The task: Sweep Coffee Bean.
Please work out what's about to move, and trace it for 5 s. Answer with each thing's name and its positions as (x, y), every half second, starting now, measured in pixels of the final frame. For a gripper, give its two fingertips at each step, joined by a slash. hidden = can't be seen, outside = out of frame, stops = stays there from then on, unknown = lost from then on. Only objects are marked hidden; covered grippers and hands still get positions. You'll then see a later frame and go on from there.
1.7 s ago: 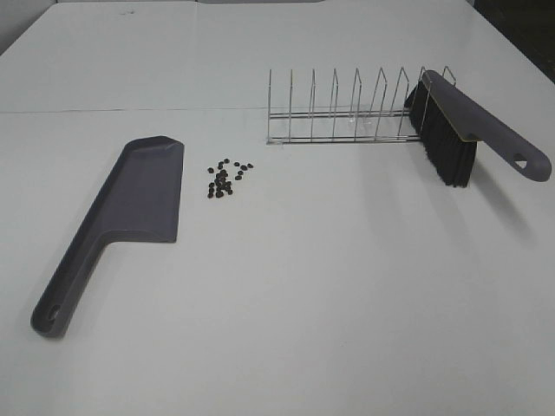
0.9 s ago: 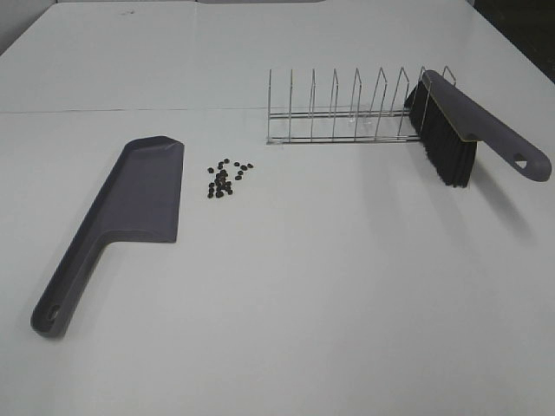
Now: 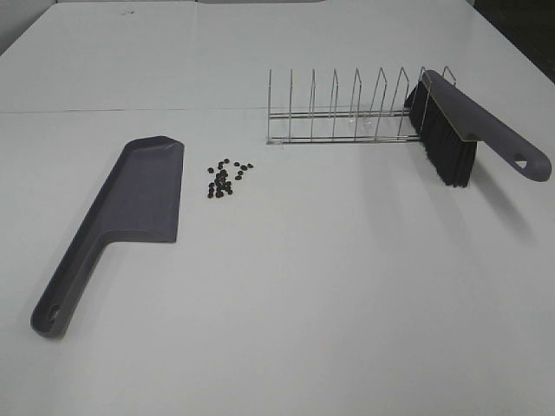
left gripper: outside outside outside outside outside outside outside (1, 215)/(52, 217) (15, 259)/(83, 258) (37, 267)/(100, 266) (55, 267)/(103, 268)

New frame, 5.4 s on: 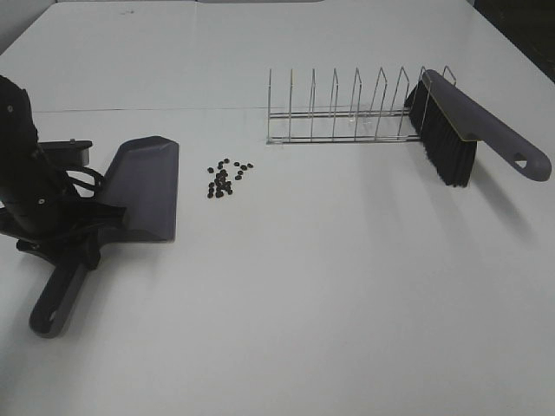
gray dustpan: (116, 218) (112, 204) (107, 190) (104, 181) (103, 182) (103, 183) (103, 183) (103, 183) (101, 183) (96, 187) (88, 193)
gray brush with black bristles: (467, 130) (467, 130) (467, 130) (467, 130) (467, 130) (467, 130) (467, 130) (467, 130) (469, 129) (480, 103) (496, 59)
left gripper: (62, 265)/(92, 268) (58, 253)/(88, 255) (53, 241)/(84, 242) (50, 233)/(82, 235) (49, 234)/(82, 236) (49, 234)/(82, 236) (49, 234)/(82, 236) (48, 234)/(80, 236) (47, 234)/(78, 236) (39, 236)/(71, 238) (29, 240)/(61, 243)
right gripper: outside outside outside outside outside (488, 62)/(542, 59) (451, 73)/(507, 68) (436, 97)/(483, 92) (438, 112)/(469, 106) (451, 88)/(477, 81) (470, 42)/(497, 35)

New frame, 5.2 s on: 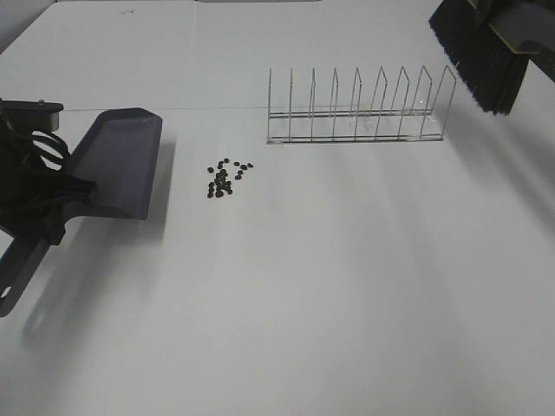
gray dustpan: (85, 195) (100, 227) (114, 233) (116, 233) stops
gray brush with black bristles: (503, 42) (440, 125) (367, 178) (281, 193) (221, 183) (285, 101) (426, 62) (500, 109) (490, 121) (481, 132) (473, 137)
dark coffee beans: (225, 178) (225, 178) (225, 178) (176, 198) (132, 218) (125, 222) stops
left gripper: (24, 242)/(56, 244) (46, 271)/(76, 274) (59, 279)/(89, 283) stops
right gripper: (477, 23)/(506, 16) (401, 112)/(429, 103) (325, 163)/(350, 152) (240, 175)/(266, 165) (181, 162)/(208, 152) (243, 78)/(271, 68) (388, 42)/(417, 33) (473, 97)/(502, 90) (463, 106)/(490, 99) (453, 115)/(479, 108) (445, 117)/(475, 110)

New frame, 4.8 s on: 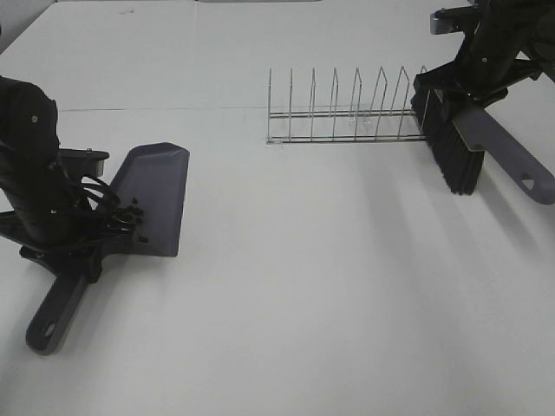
gray dustpan: (118, 232) (118, 232) (119, 232) (121, 229) (157, 212) (174, 215) stops
gray brush with black bristles: (475, 139) (470, 134) (466, 129) (461, 124) stops
dark coffee beans: (125, 222) (125, 222) (125, 222) (127, 220) (162, 204) (179, 209) stops
left gripper: (63, 279)/(93, 283) (64, 279)/(93, 283) (64, 279)/(93, 283) (67, 277)/(96, 280) (105, 258)/(134, 262) (121, 261)/(161, 263) (80, 222)/(146, 225) (27, 158)/(104, 164) outside outside outside
right gripper: (447, 120)/(472, 113) (442, 113)/(479, 106) (437, 105)/(486, 100) (433, 96)/(494, 92) (440, 83)/(506, 78) (438, 90)/(505, 86) (446, 86)/(516, 82) (481, 102)/(539, 99) (546, 187)/(553, 185) outside outside

